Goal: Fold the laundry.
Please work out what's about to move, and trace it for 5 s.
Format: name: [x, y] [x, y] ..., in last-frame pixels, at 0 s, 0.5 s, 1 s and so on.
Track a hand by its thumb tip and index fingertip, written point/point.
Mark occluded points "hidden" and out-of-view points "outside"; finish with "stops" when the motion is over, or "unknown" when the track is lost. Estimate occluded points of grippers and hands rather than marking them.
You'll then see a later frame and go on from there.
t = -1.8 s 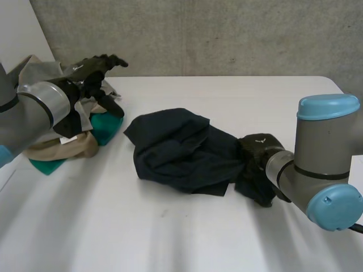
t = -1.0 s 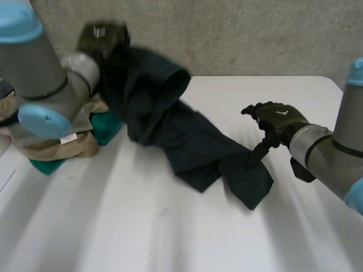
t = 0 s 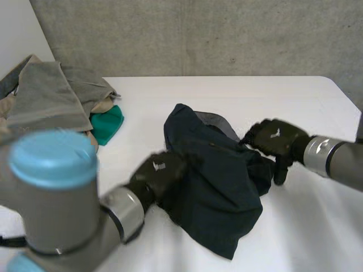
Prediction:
dark navy shorts: [213, 180] [216, 128] [205, 121] [184, 159] [181, 162] [186, 158] [172, 143] [141, 120] [136, 117] [159, 114] [174, 75]
left robot hand: [183, 196]/[201, 160] [166, 106]/[176, 86] [147, 64]/[147, 38] [137, 135]/[139, 91] [141, 214]/[153, 189] [133, 164]/[140, 148] [124, 122]/[131, 108] [116, 104]/[125, 90] [113, 110]/[123, 94] [103, 93]/[112, 77] outside
right robot hand: [278, 182]/[240, 143] [283, 94]/[264, 71] [260, 55]/[250, 25] [237, 123]/[220, 74] [255, 181]/[237, 156] [279, 162]/[267, 149] [275, 149]/[264, 127] [240, 138]/[229, 101] [191, 152]/[186, 131] [238, 109]/[233, 95] outside

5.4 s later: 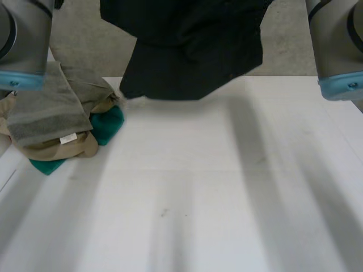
dark navy shorts: [184, 39] [192, 104] [200, 169] [201, 183] [201, 184] [197, 183] [195, 183] [192, 182] stops
left robot hand: outside outside [129, 214]/[157, 164] [137, 183]/[157, 150] [146, 144]/[158, 131] [136, 138]/[145, 126] [132, 144]/[142, 132] [119, 149]/[129, 137] [121, 151]/[132, 138] [124, 154]/[137, 138] [115, 159]/[127, 141]
right robot hand: outside outside [278, 216]/[261, 199] [279, 215]/[261, 198] [280, 214]/[261, 197] [280, 213]/[261, 195] [281, 213]/[261, 194] [282, 213]/[261, 190] [284, 213]/[261, 188] stops

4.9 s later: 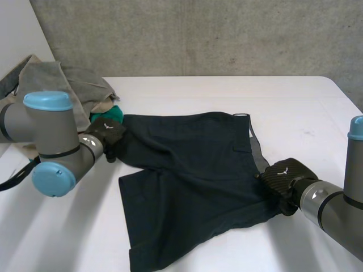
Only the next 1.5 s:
left robot hand: [112, 160]/[123, 142] [128, 157]/[141, 141] [111, 165]/[124, 147] [118, 226]/[137, 188]

